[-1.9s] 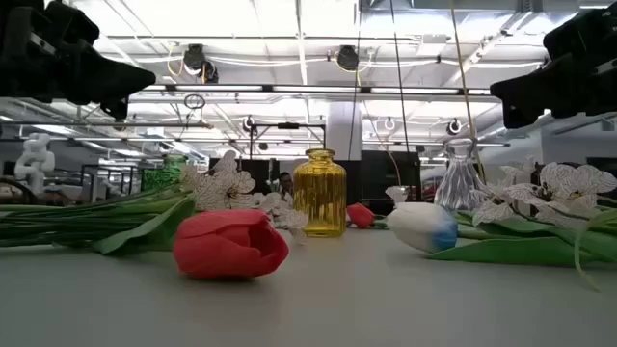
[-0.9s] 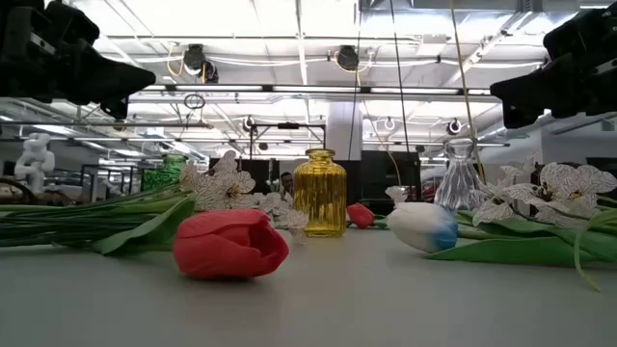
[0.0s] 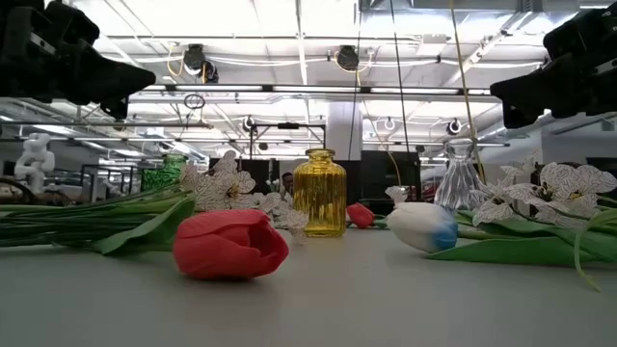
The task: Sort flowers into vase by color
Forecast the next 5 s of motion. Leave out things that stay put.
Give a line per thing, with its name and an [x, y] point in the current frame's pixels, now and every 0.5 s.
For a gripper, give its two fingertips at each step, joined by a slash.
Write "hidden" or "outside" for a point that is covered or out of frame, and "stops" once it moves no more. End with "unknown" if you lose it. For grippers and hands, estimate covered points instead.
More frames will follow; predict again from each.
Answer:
robot's left gripper: [152, 82]/[151, 80] [152, 82]/[151, 80] [152, 82]/[151, 80] [152, 82]/[151, 80] [153, 81]/[151, 79] [161, 66]/[160, 64] outside [243, 0]/outside [253, 33]/[253, 32] [237, 65]/[238, 64] [234, 85]/[235, 85]
robot's right gripper: [490, 91]/[490, 91] [490, 91]/[490, 91] [490, 91]/[490, 91] [490, 91]/[490, 91] [490, 91]/[490, 91] [490, 91]/[490, 91] [488, 93]/[488, 93] [481, 95]/[481, 95] outside [423, 40]/[423, 40] [401, 52]/[401, 52]

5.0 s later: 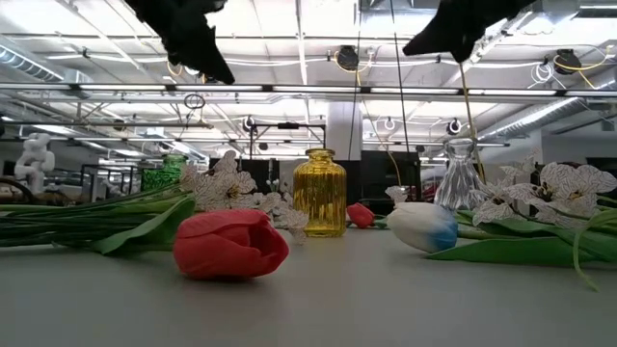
red tulip: hidden hidden hidden hidden hidden hidden [245, 64] [242, 28] [278, 31] [292, 34] [292, 34]
robot's left gripper: [234, 85]/[235, 85] [218, 132]/[221, 131] [184, 183]/[189, 185] [184, 210]/[189, 213] [189, 225]/[191, 227] [193, 186]/[193, 186] [243, 42]/[243, 42] outside [315, 12]/[315, 11] outside [320, 1]/[320, 1]
robot's right gripper: [401, 52]/[401, 52] [400, 52]/[400, 52] [403, 57]/[403, 57] [404, 57]/[404, 57] [404, 57]/[404, 57] [403, 56]/[403, 56] [358, 40]/[358, 40] outside outside outside outside

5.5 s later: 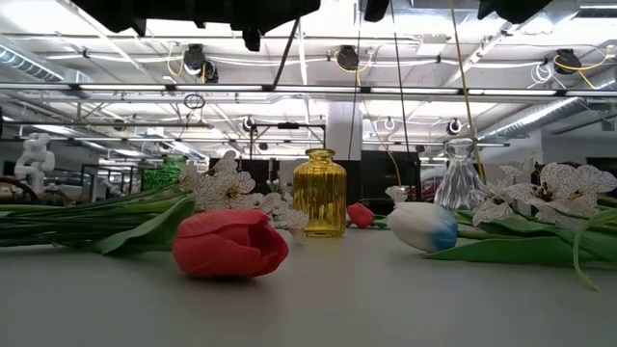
red tulip: [292, 34] [299, 39] [374, 29] [371, 29] [341, 46] [323, 59] [313, 71] [304, 84] stops
robot's left gripper: [320, 3]/[320, 3] [311, 19]/[315, 0] [273, 26]/[273, 3] [266, 36]/[263, 20] [266, 38]/[262, 22] [266, 38]/[262, 22] [264, 43]/[260, 27] [264, 42]/[260, 25] [262, 46]/[257, 29] [258, 55]/[252, 39] [258, 55]/[252, 39]
robot's right gripper: outside outside outside outside [332, 11]/[332, 11] [317, 43]/[317, 43] [317, 63]/[321, 71] [366, 42]/[369, 53] [410, 156]/[410, 155] [427, 221]/[421, 216] [427, 233]/[420, 229]

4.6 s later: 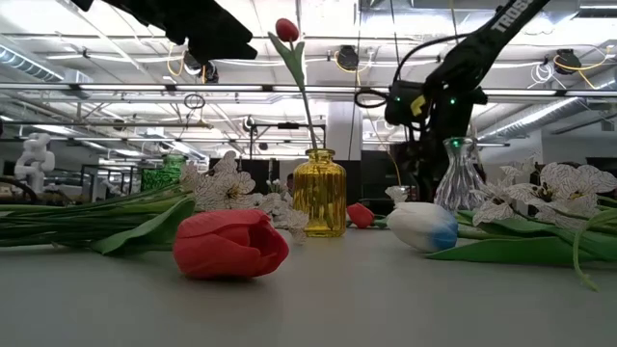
red tulip: [393, 219] [393, 219] [400, 168] [409, 105] [418, 42] [385, 31] [347, 35] [326, 43] [313, 50] [303, 59] [294, 71]
robot's left gripper: [258, 55]/[252, 39] [258, 55]/[252, 39] [258, 55]/[252, 39] [259, 53]/[254, 36] [266, 35]/[263, 14] outside outside outside outside outside outside
robot's right gripper: [426, 223]/[420, 218] [425, 233]/[418, 229] [421, 227]/[420, 227] [414, 147]/[414, 147] outside outside outside outside outside [295, 31]/[295, 31] [291, 68]/[294, 74]

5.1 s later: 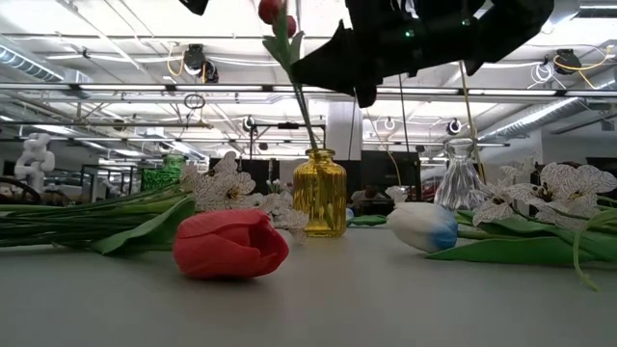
red tulip: [188, 241] [188, 241] [188, 241] [188, 241] [188, 241] [197, 242] [211, 244] [222, 245] [247, 236] [264, 223] [278, 211]
bunch of white lace flowers: [174, 204] [174, 204] [174, 204] [174, 204] [174, 204] [168, 204] [159, 203] [155, 202] [160, 204] [182, 193] [207, 180]
white and blue tulip: [135, 204] [135, 204] [135, 204] [135, 204] [135, 204] [133, 204] [131, 204] [128, 204] [130, 201] [145, 186] [164, 167]
robot's left gripper: outside outside outside [87, 48]/outside [92, 173]/[52, 172] [77, 215]/[37, 226] [64, 251]/outside [17, 270]/outside [12, 269]/[11, 269] [110, 211]/[110, 211] [148, 170]/[148, 170]
robot's right gripper: [292, 71]/[296, 79] [327, 61]/[328, 77] [358, 56]/[357, 73] [373, 52]/[371, 70] [377, 54]/[375, 72] [403, 21]/[396, 49] outside/[420, 6] outside/[420, 6] outside/[420, 6] outside/[418, 8] outside

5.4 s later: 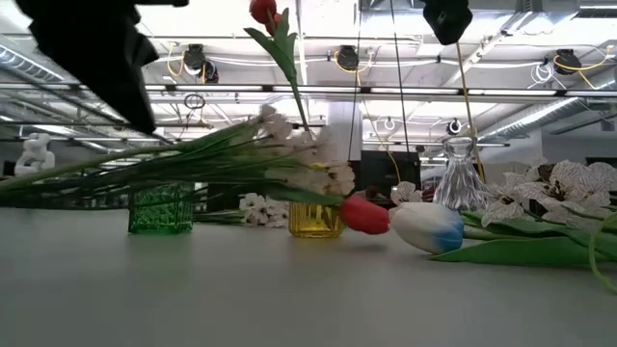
red tulip: [289, 200] [241, 212] [187, 209] [180, 211] [178, 211] [178, 211] [179, 208] [187, 183] hidden hidden hidden
bunch of white lace flowers: [227, 169] [219, 194] [186, 212] [169, 215] [166, 216] [166, 216] [164, 215] [148, 207] [151, 211] [160, 218] [169, 225]
white and blue tulip: [178, 152] [186, 162] [156, 185] [134, 200] [130, 203] [130, 203] [132, 200] [142, 171] [156, 176] [169, 188] [183, 200]
robot's left gripper: [155, 135]/[155, 135] [162, 90]/[162, 90] [92, 64]/[92, 64] [80, 81]/[80, 81] [10, 187]/outside [47, 244]/[24, 256] [39, 266]/[37, 268] [63, 163]/[63, 163] [97, 126]/[97, 126] outside outside

